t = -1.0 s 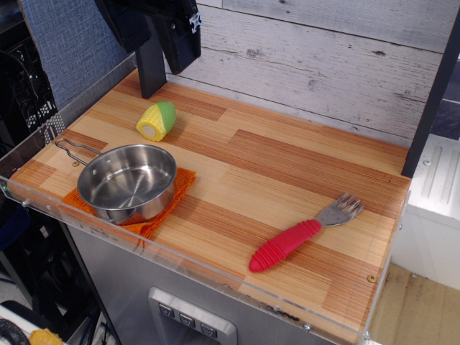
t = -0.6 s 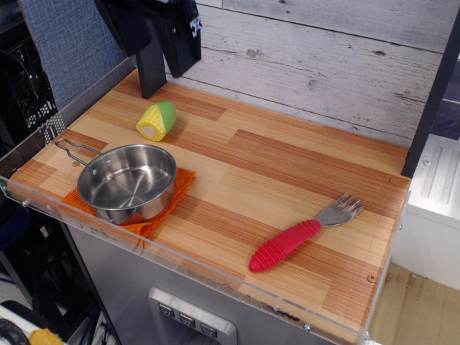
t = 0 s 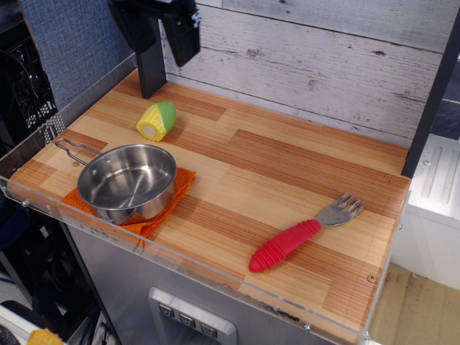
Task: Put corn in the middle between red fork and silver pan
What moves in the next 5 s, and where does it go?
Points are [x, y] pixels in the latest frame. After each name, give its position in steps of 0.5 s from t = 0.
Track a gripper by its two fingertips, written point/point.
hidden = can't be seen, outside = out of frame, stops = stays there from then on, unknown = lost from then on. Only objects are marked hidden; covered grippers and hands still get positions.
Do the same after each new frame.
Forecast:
yellow and green toy corn: [157, 121] [157, 121] [157, 121] [157, 120] [160, 120] [162, 118] [176, 116] [175, 112] [214, 73] [253, 128] [198, 196]
black robot gripper: [144, 49]/[185, 63] [123, 76]/[162, 85] [132, 110]/[174, 121] [143, 117]/[182, 132] [131, 111]/[170, 127] [136, 122]/[175, 136] [152, 133]/[188, 145] [154, 130]/[188, 140] [191, 93]/[229, 105] [225, 153]/[261, 181] [166, 216]/[199, 248]

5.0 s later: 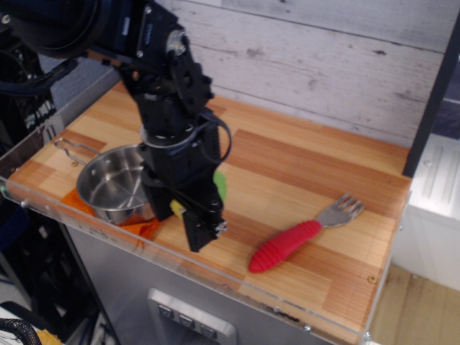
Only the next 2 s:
yellow and green toy corn: [198, 196] [216, 201] [228, 197] stops
black robot gripper: [166, 216]/[199, 248] [186, 221]/[220, 247] [198, 211]/[234, 237] [186, 126]/[229, 150] [161, 54]/[208, 75]

